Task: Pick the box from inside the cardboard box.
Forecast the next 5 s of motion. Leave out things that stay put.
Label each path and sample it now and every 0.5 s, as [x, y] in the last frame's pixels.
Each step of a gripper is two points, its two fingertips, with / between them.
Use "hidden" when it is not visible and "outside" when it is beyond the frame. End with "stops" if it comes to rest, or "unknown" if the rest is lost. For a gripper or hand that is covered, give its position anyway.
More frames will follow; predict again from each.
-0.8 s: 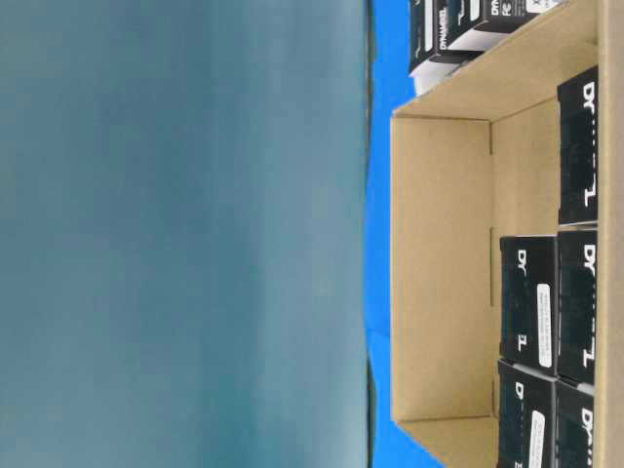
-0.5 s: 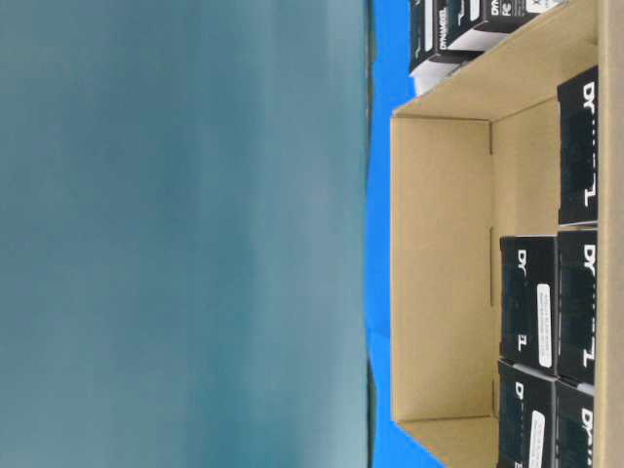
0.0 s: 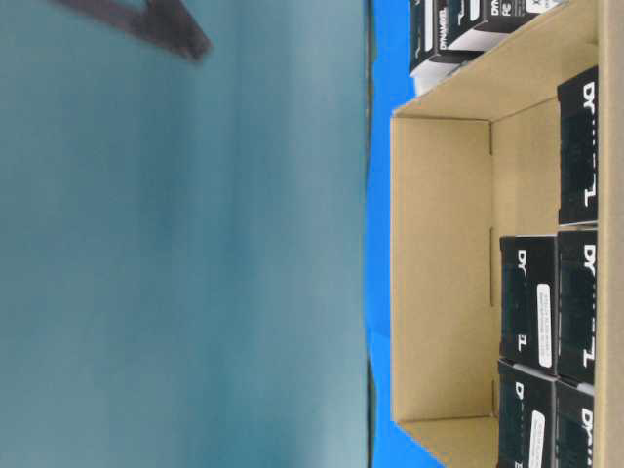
small black Dynamixel box: [538, 302] [538, 302] [538, 302] [538, 302] [538, 302] [538, 302] [538, 302] [533, 299] [524, 299] [519, 300] [514, 301]
black robot gripper: [205, 53]/[191, 37] [305, 184]/[294, 181] [353, 249]/[342, 248] [443, 290]/[427, 287] [499, 307]/[478, 301] [541, 314]/[514, 306] [560, 305]/[535, 300] [555, 300]/[531, 296] [554, 299]/[530, 295] [555, 302]/[532, 298] [556, 306]/[533, 302]

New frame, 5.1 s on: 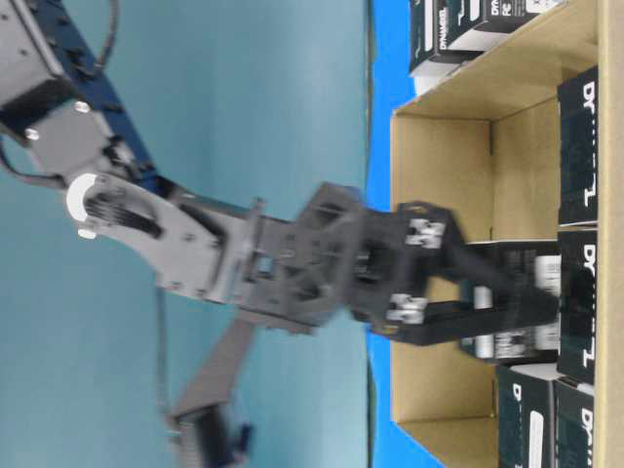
small black Dynamixel box: [513, 301] [261, 184] [271, 3] hidden hidden hidden hidden hidden hidden hidden hidden
black robot gripper: [557, 307]/[533, 302] [273, 185]/[262, 191] outside outside outside outside [501, 6]/[490, 0] [398, 35]/[408, 1] [306, 58]/[313, 8] [214, 78]/[197, 35] [148, 71]/[115, 18]

